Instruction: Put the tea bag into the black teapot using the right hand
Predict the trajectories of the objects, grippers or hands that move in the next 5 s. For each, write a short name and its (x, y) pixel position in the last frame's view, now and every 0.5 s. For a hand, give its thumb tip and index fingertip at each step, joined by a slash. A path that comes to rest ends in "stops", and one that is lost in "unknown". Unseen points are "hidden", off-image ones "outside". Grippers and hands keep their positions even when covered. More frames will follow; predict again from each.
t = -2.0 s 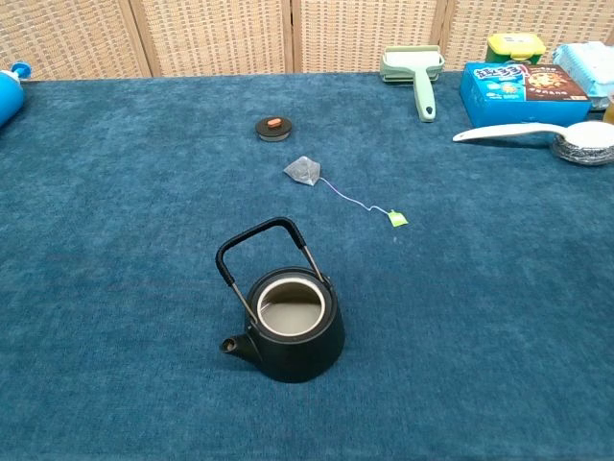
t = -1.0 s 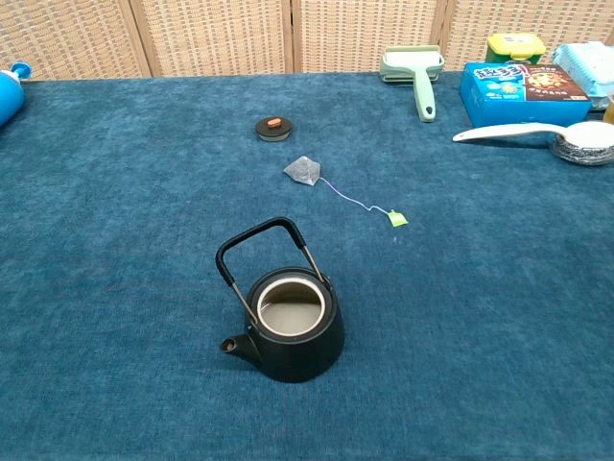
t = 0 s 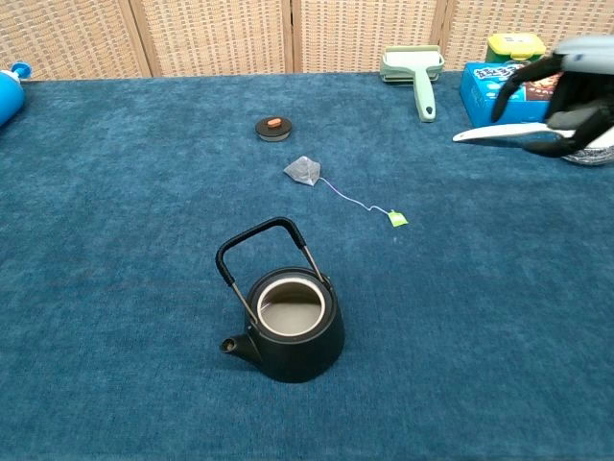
pyramid tea bag: (304, 171) (304, 171) (304, 171) (304, 171) (304, 171) (304, 171) (304, 171) (304, 171) (304, 171) (304, 171) (320, 178)
right robot hand: (524, 146)/(495, 119) (450, 182)/(431, 165) (428, 205)/(413, 189) (416, 215)/(402, 199) (408, 226)/(395, 211) (406, 227)/(394, 212) (403, 230)/(394, 215) (401, 230)/(395, 216) (401, 227)/(395, 212) (402, 212)/(396, 197) (413, 181)/(405, 164)

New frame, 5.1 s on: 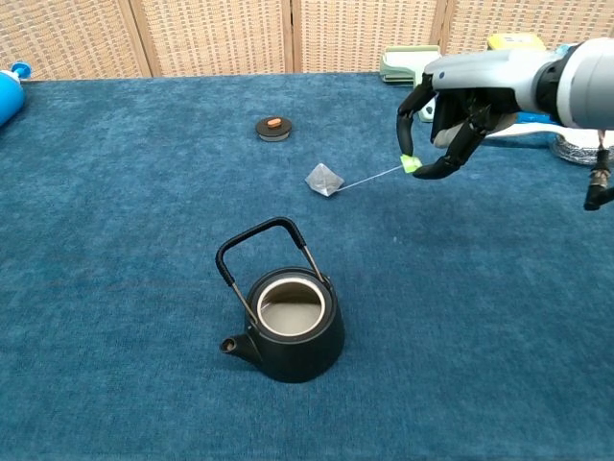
pyramid tea bag: (324, 180) (385, 222) (421, 257) (409, 301) (387, 320) (349, 292) (317, 316) (307, 348) (297, 330) (296, 305) (296, 300)
right robot hand: (415, 174)/(408, 157) (437, 140)/(426, 119) (461, 116)/(448, 89) (459, 116)/(438, 85) (434, 125)/(407, 89) (386, 142)/(359, 105) (332, 164)/(312, 127) (297, 164)/(281, 130) (278, 144)/(266, 114) (266, 133)/(257, 105) (286, 171)/(276, 145)

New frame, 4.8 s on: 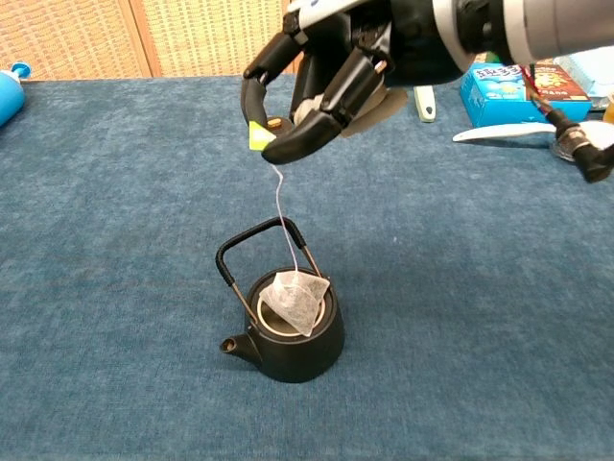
right robot hand: (266, 155)/(256, 128) (316, 196)/(305, 170) (397, 224)/(383, 198) (423, 249)/(362, 216) (426, 260)/(341, 241) (401, 270)/(311, 267) (375, 292)/(288, 288) (364, 304)/(284, 298) (360, 317)/(288, 309) (366, 304)/(289, 293) (385, 313)/(307, 303)

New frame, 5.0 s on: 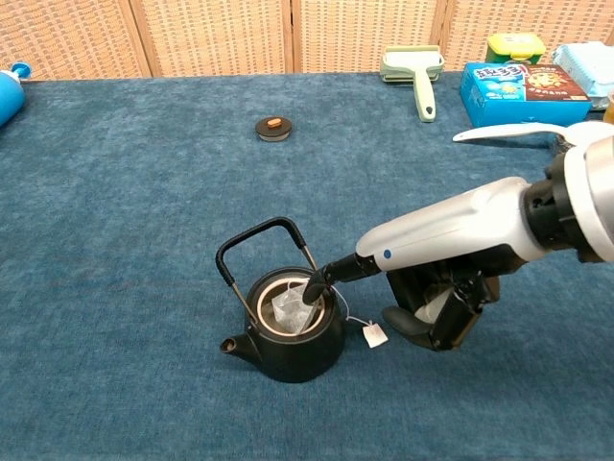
pyramid tea bag: (296, 308) (290, 312) (286, 314) (285, 311) (284, 311) (284, 314) (288, 320) stops
right robot hand: (385, 313)/(307, 303) (372, 327)/(298, 314) (364, 334)/(292, 320) (366, 315)/(286, 299) (359, 316)/(287, 300) (363, 331)/(293, 318) (367, 330)/(290, 313) (397, 277)/(312, 255) (491, 176)/(411, 148) (593, 86)/(532, 68) outside

